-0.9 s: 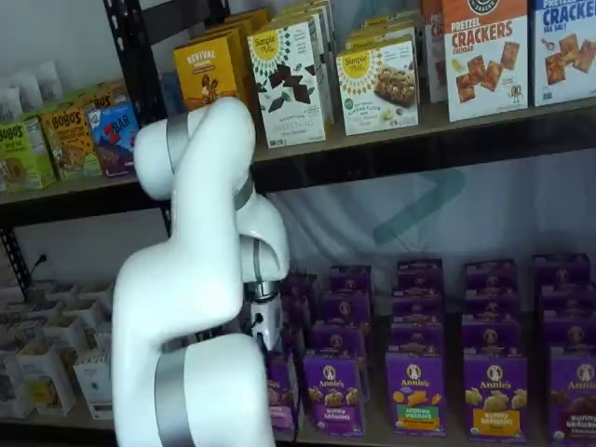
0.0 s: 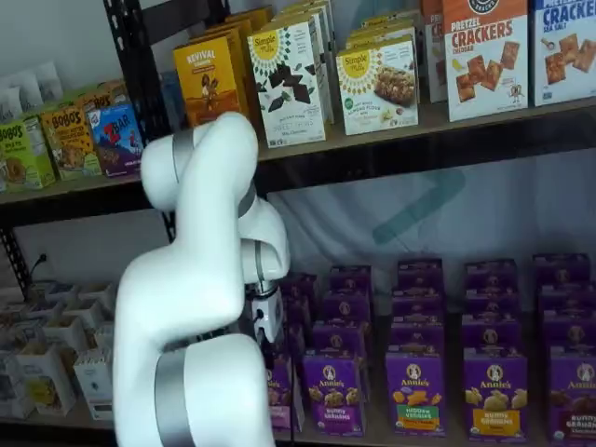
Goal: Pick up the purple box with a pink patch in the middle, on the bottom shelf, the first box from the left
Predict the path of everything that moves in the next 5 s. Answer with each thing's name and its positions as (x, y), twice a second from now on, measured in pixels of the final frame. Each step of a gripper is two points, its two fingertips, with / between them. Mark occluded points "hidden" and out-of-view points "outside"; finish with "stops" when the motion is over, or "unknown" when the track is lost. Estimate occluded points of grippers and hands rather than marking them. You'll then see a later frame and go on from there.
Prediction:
gripper: (269, 365)/(279, 339) (270, 371)/(279, 344) (272, 379)/(281, 352) (273, 385)/(283, 358) (274, 382)/(281, 362) (275, 383)/(282, 363) (276, 382)/(281, 367) (276, 382)/(280, 369) (276, 381)/(280, 372) (276, 382)/(279, 372) (275, 387)/(278, 377)

